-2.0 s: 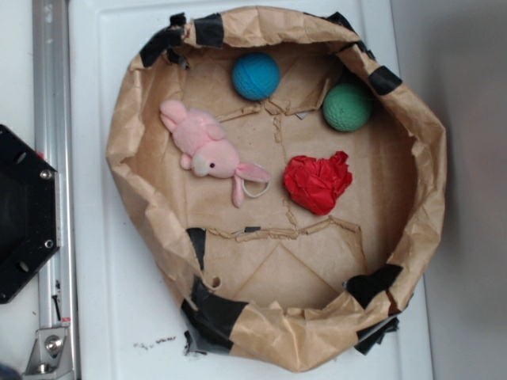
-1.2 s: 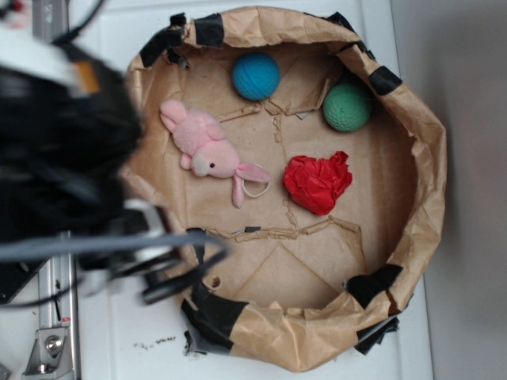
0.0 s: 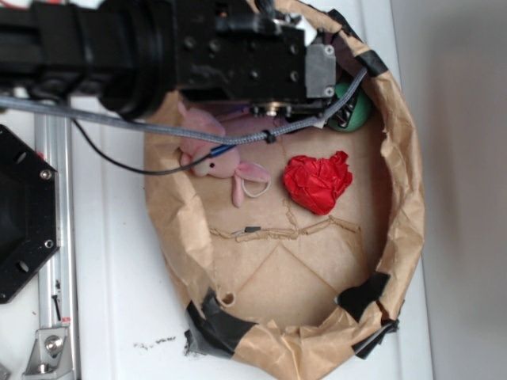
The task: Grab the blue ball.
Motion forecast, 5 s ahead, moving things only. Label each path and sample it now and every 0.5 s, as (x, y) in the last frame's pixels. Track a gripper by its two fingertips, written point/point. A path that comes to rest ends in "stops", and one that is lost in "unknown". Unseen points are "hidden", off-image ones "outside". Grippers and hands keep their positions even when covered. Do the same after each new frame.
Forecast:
green ball: (347, 107) (345, 112) (342, 116) (342, 112) (354, 101) (354, 98) stops
pink plush bunny: (210, 149) (212, 148) (214, 147) (216, 145) (212, 147) (212, 147) (212, 147) (214, 146) (217, 145) stops
black robot gripper: (260, 103)/(260, 44) (253, 101)/(257, 44) (247, 99)/(253, 44) (268, 102)/(267, 47) (301, 139)/(289, 63) (284, 137)/(266, 66) (265, 120)/(242, 55) (265, 108)/(238, 51) (265, 97)/(234, 46) (270, 94)/(239, 44) (255, 99)/(226, 49)

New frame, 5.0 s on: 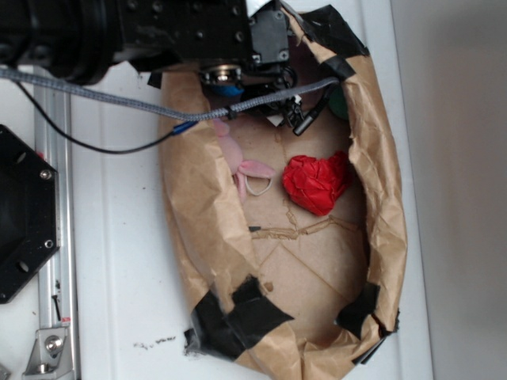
blue ball: (230, 75) (242, 75) (244, 82) hidden hidden hidden hidden hidden (252, 78) (256, 80) (261, 81)
black robot gripper: (255, 99)/(226, 49) (270, 90)/(239, 46) (265, 93)/(250, 59) (285, 148)/(269, 86) (285, 162)/(269, 87) (271, 144)/(259, 71) (257, 127)/(250, 55) (254, 106)/(248, 44) (261, 103)/(257, 44) (269, 103)/(261, 47) (274, 101)/(266, 55)

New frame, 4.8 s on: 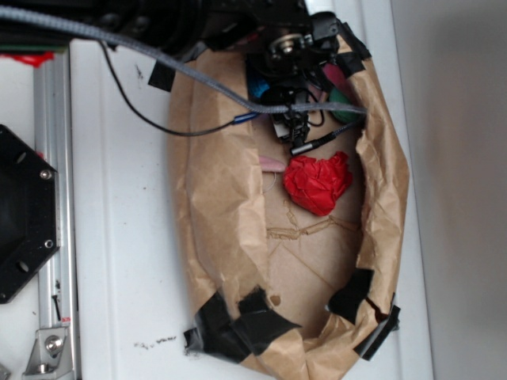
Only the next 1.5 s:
blue ball: (260, 81) (266, 88) (278, 120) (291, 153)
black robot gripper: (273, 103)/(265, 49) (277, 106)/(269, 66) (292, 139)/(284, 95) (308, 172)/(300, 125)

